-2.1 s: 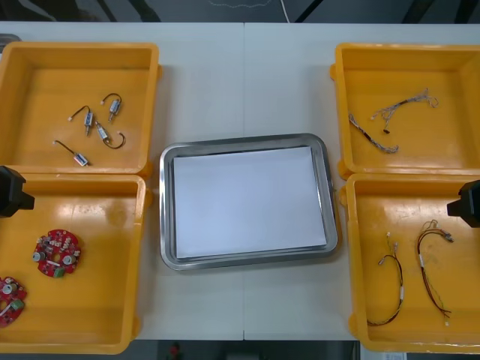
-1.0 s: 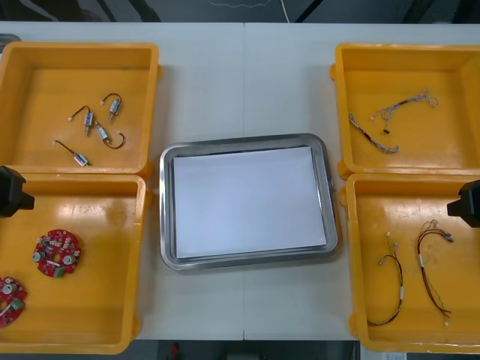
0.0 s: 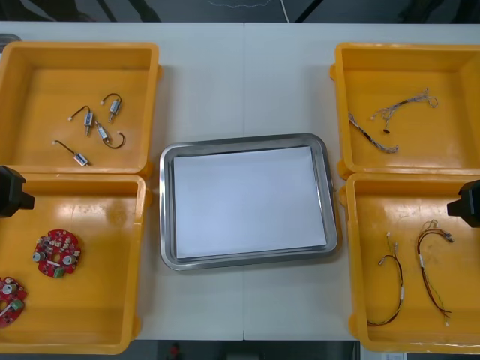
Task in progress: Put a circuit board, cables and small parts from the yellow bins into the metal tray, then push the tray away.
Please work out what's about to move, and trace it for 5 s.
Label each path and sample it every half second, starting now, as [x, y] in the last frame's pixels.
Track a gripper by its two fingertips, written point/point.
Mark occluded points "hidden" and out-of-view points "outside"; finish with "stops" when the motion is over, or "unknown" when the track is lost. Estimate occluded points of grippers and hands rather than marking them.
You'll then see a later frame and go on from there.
robot's left gripper: [29, 205]/outside [29, 205]/outside [29, 205]/outside [29, 205]/outside [28, 207]/outside [32, 224]/[3, 226] [26, 254]/outside [18, 266]/outside [26, 277]/outside [28, 282]/[1, 282] [33, 286]/[7, 286]
robot's right gripper: [450, 211]/[478, 213] [450, 211]/[478, 213] [450, 211]/[478, 213] [449, 211]/[478, 213] [450, 214]/[478, 215] [449, 247]/[477, 249] [427, 250]/[453, 252] [418, 252]/[443, 254] [410, 261]/[433, 263] stops

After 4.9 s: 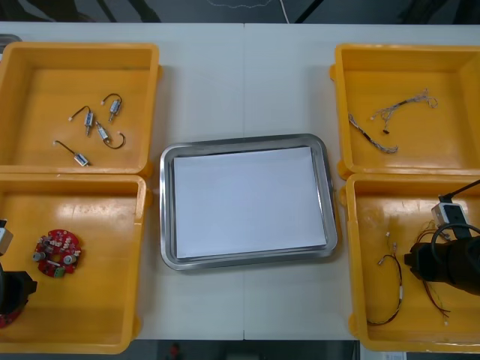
round red circuit board: [4, 301] [6, 301] [4, 302] [6, 273] [7, 245] [60, 226] [134, 215] [180, 219] [190, 229] [201, 227] [203, 222]
red and black cable: [429, 267] [429, 267] [430, 269] [445, 254] [461, 239] [466, 214] [449, 207] [439, 208] stops
robot's left gripper: [33, 285]/[7, 285] [24, 286]/[16, 286] [21, 290]/[13, 289] [8, 264]/outside [29, 233]/[20, 230] [94, 220]/[87, 215] [164, 207]/[155, 203] [211, 209]/[202, 207] [217, 221]/[209, 219] [224, 221]/[216, 219] [233, 218]/[209, 212]
robot's right gripper: [406, 260]/[430, 262] [407, 265]/[431, 266] [419, 267]/[420, 267] [451, 265]/[452, 265] [456, 236]/[457, 236] [462, 210]/[463, 210] [442, 206]/[442, 206] [434, 205]/[434, 205] stops

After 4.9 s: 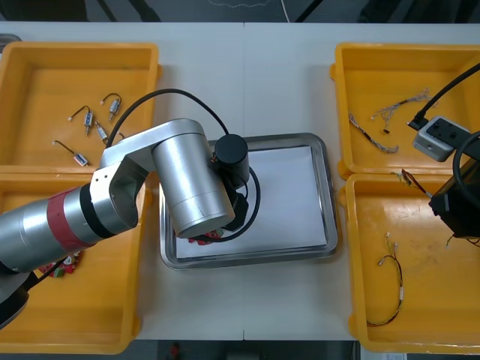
red and black cable: [439, 208] [429, 208] [368, 198] hidden hidden hidden hidden [280, 220] stops
robot's left gripper: [233, 218]/[209, 212] [220, 204]/[194, 199] [186, 152]/[158, 156] [130, 137]/[103, 140] [103, 123]/[76, 129] [85, 131]/[59, 131] [81, 136]/[55, 136] [91, 146]/[67, 146] [99, 153]/[76, 153] [99, 158]/[76, 158] [90, 158]/[83, 158]
robot's right gripper: [434, 205]/[434, 205] [424, 205]/[424, 205] [368, 195]/[368, 195] [288, 205]/[288, 204] [274, 207]/[274, 206] [277, 228]/[277, 228] [278, 232]/[277, 219] [282, 233]/[281, 209] [313, 206]/[314, 178] [332, 173]/[344, 146] [363, 150]/[387, 136]

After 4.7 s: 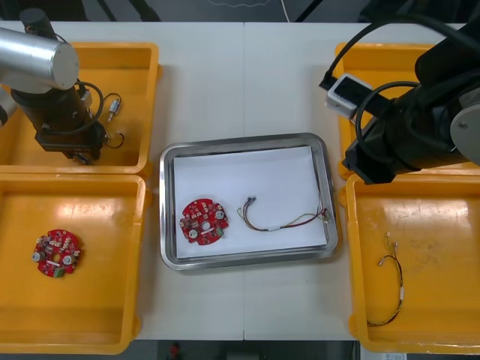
small silver solenoid with wire: [79, 157] [79, 152] [79, 148] [87, 127] [128, 110] [170, 135] [181, 171] [187, 179] [189, 175] stops
robot's left gripper: [98, 159]/[76, 158] [90, 158]/[83, 158] [88, 148]/[82, 148] [86, 122]/[79, 122] [121, 103]/[114, 103] [181, 116]/[174, 116] [186, 168]/[179, 167] [192, 172]/[185, 171] [199, 171]/[182, 168] [199, 172]/[175, 169] [184, 150]/[158, 150]
robot's right gripper: [347, 164]/[365, 141] [377, 142]/[403, 133] [398, 119]/[426, 120] [412, 87]/[440, 94] [414, 77]/[438, 90] [399, 79]/[417, 94] [393, 88]/[410, 103] [390, 95]/[406, 110] [383, 110]/[397, 126] [384, 110]/[395, 126] [390, 118]/[390, 118]

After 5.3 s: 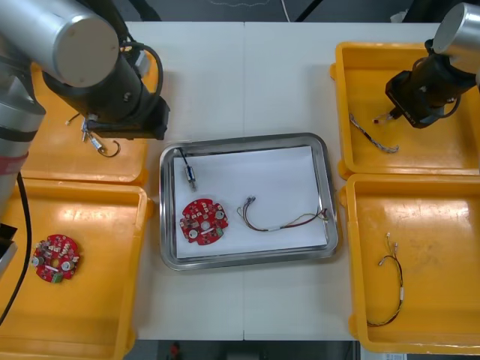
grey and white cable: [404, 105] [421, 96] [439, 82] [439, 59] [415, 48] [361, 74] [311, 122] [287, 157] [282, 167] [278, 171] [278, 170]
robot's left gripper: [160, 137]/[134, 137] [123, 114]/[96, 116] [95, 105]/[68, 105] [82, 108]/[55, 108] [81, 109]/[55, 110] [86, 106]/[62, 107] [91, 114]/[68, 115] [104, 123]/[82, 125] [107, 123]/[86, 123] [101, 125]/[90, 125] [96, 127]/[89, 127]
robot's right gripper: [393, 117]/[393, 118] [418, 101]/[418, 101] [442, 89]/[443, 89] [449, 65]/[449, 65] [432, 51]/[432, 51] [381, 77]/[381, 76] [328, 122]/[328, 122] [300, 154]/[300, 153] [290, 163]/[290, 163] [292, 171]/[292, 171] [290, 181]/[294, 158]

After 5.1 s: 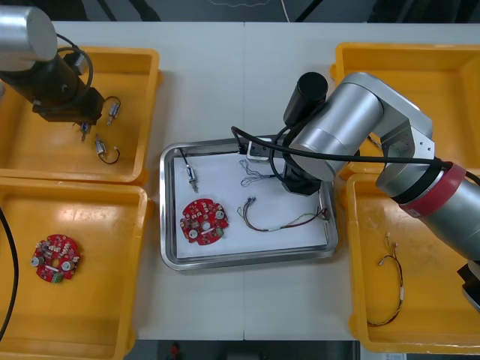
small silver solenoid with wire: [83, 124] [106, 122] [129, 119] [151, 117] [172, 139] [193, 161] [200, 169] stops
robot's left gripper: [94, 123]/[87, 123] [79, 101]/[71, 100] [90, 85]/[81, 84] [161, 111]/[152, 111] [198, 147]/[190, 146] [206, 159]/[199, 158] [211, 167]/[203, 165] [218, 168]/[195, 166] [201, 141]/[175, 141] [164, 112]/[136, 110] [105, 128]/[78, 128]
robot's right gripper: [293, 182]/[296, 160] [303, 167]/[311, 143] [307, 130]/[325, 108] [356, 125]/[381, 112] [423, 149]/[451, 143] [453, 188]/outside [463, 205]/outside [463, 216]/outside [462, 217]/outside [433, 214]/[461, 208] [352, 214]/[373, 197]

